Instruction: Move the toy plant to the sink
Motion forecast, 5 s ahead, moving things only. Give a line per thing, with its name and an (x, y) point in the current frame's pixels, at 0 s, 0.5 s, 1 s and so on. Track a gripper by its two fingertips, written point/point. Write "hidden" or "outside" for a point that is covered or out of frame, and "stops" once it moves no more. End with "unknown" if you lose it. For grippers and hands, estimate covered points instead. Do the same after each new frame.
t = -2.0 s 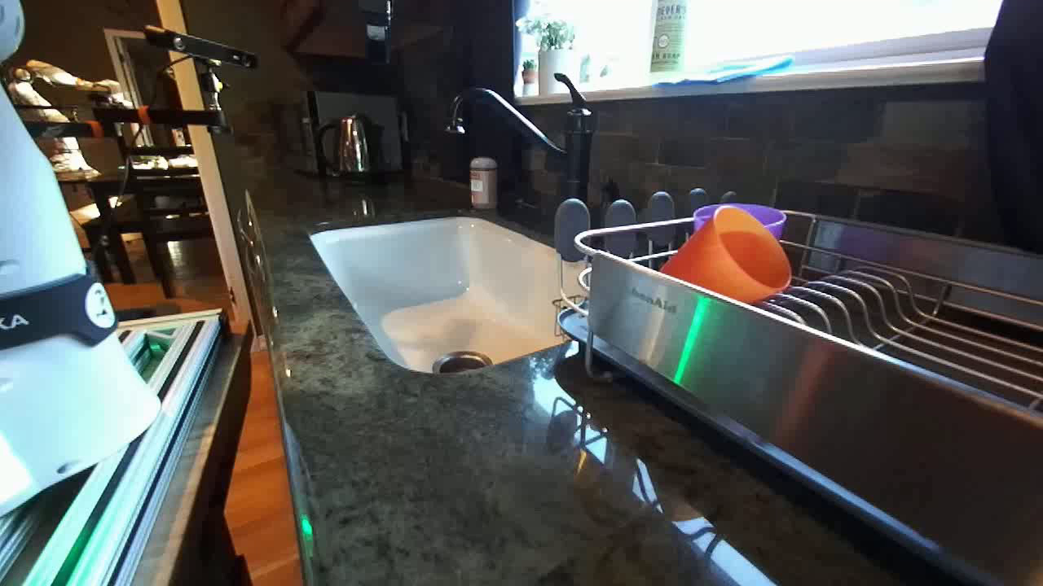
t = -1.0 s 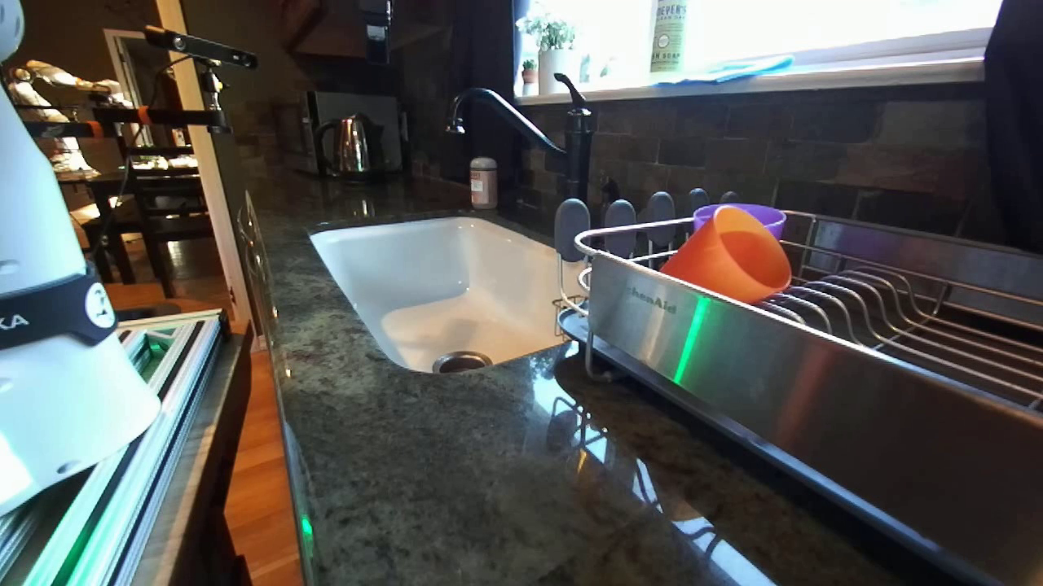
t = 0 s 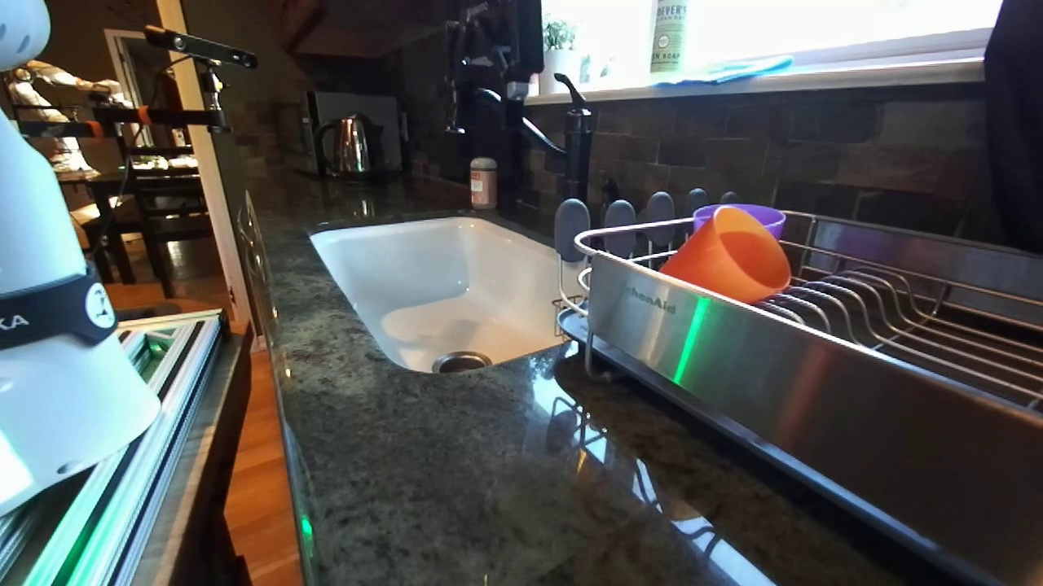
gripper: (513, 129)/(470, 131) (541, 135)/(487, 145) (565, 119)/(503, 134) (594, 169)/(521, 177) (642, 180)/(575, 198) (641, 171)/(578, 192) (640, 154)/(586, 187) (635, 155)/(586, 189) (639, 180)/(602, 213) (664, 171)/(648, 204) (679, 148)/(663, 188)

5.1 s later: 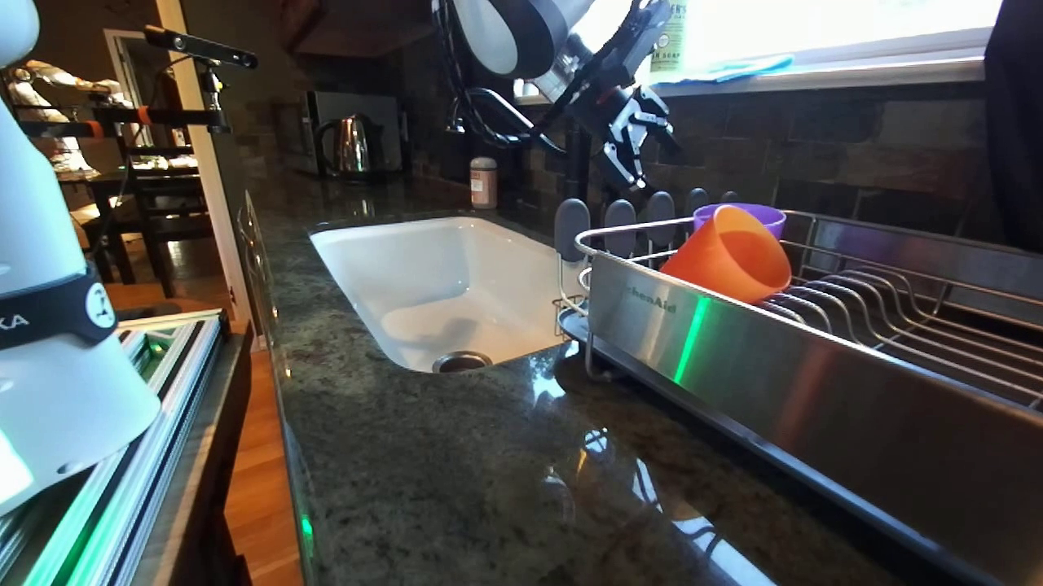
gripper: (675, 153)/(656, 194) (677, 180)/(654, 226) (683, 190)/(657, 237) (665, 182)/(637, 227) (658, 190)/(630, 233) (663, 195)/(630, 236) (643, 184)/(603, 222) (658, 173)/(617, 210) (668, 191)/(630, 222) (689, 180)/(653, 210) (689, 181)/(653, 211)

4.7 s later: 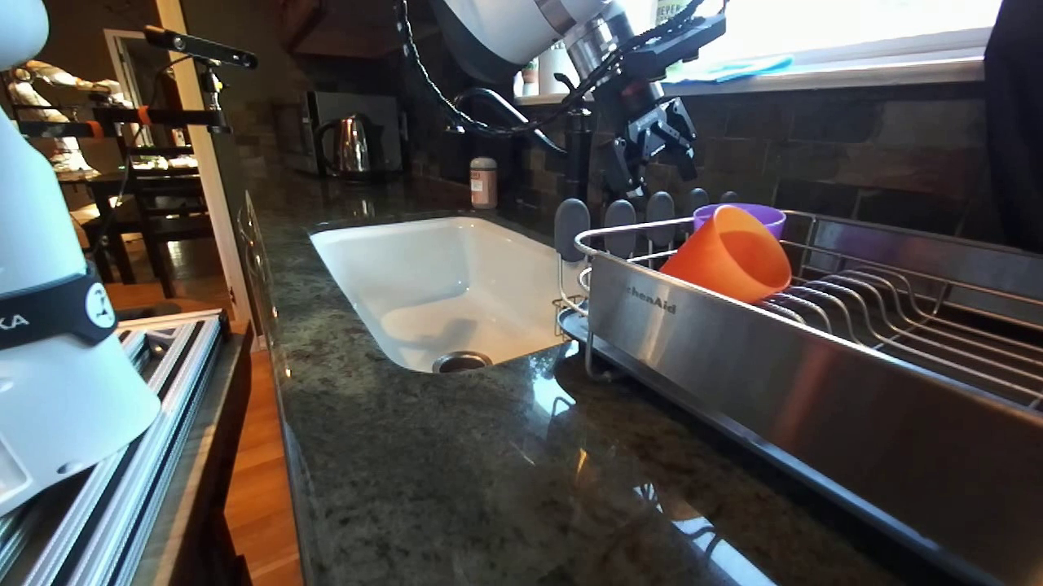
gripper: (689, 181)/(653, 211) (689, 181)/(653, 211) (689, 180)/(653, 211) (689, 180)/(653, 211) (689, 180)/(653, 211) (690, 180)/(654, 210) (695, 184)/(664, 216) (697, 192)/(670, 226) (698, 220)/(681, 242) (704, 224)/(696, 234) (680, 217)/(675, 223)

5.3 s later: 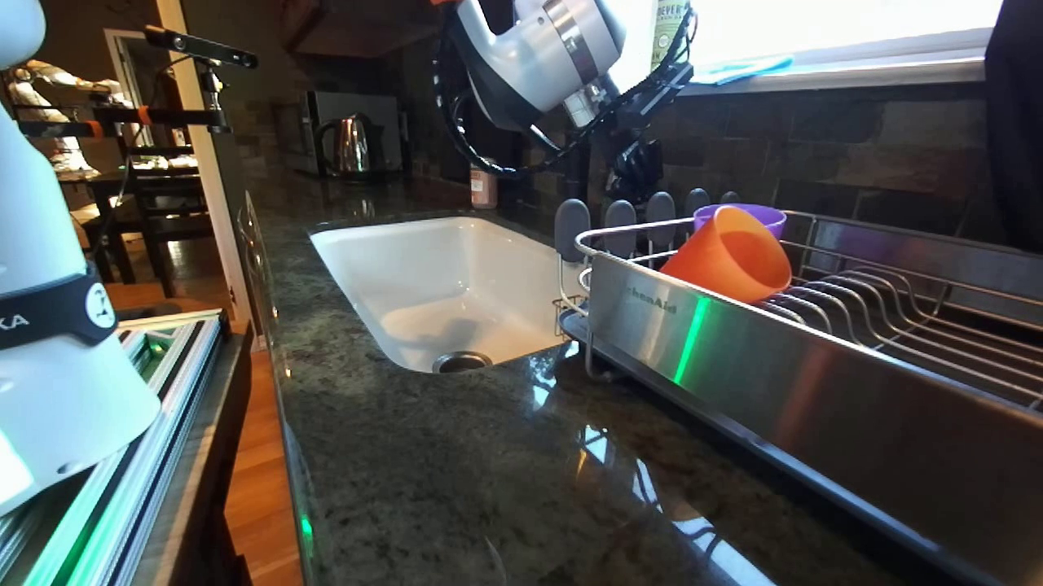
toy plant in white pot: (629, 231) (586, 230) (542, 214) (497, 198) (464, 199) (441, 214) (421, 230) (411, 247) (445, 250) (462, 277) (461, 302)
gripper: (659, 211)/(654, 217) (607, 206)/(602, 211) (550, 216)/(544, 219) (524, 202)/(518, 203) (490, 198)/(483, 197) (461, 228)/(454, 227) (457, 235)/(450, 234) (435, 260)/(432, 258) (470, 268)/(470, 263) (484, 288)/(482, 282) (499, 309)/(496, 307)

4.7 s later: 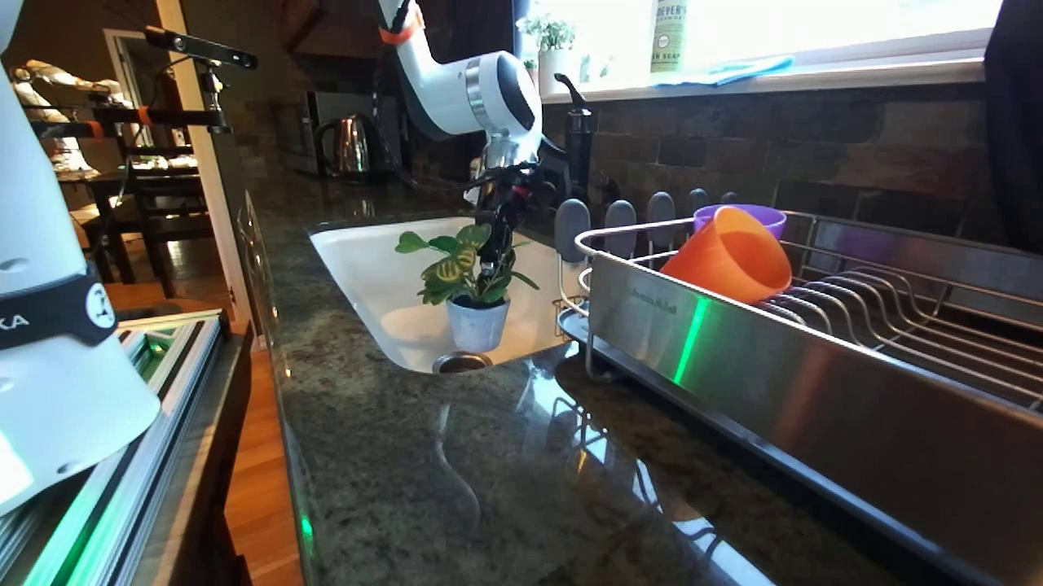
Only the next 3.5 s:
toy plant in white pot: (468, 286) (458, 309) (448, 332) (441, 333) (486, 346) (489, 353) (470, 370) (468, 373)
gripper: (493, 297)/(490, 292) (497, 314)/(494, 312) (468, 333)/(467, 332) (455, 345)/(455, 342) (496, 356)/(497, 353) (503, 359)/(503, 356) (505, 364)/(504, 354) (514, 334)/(506, 316)

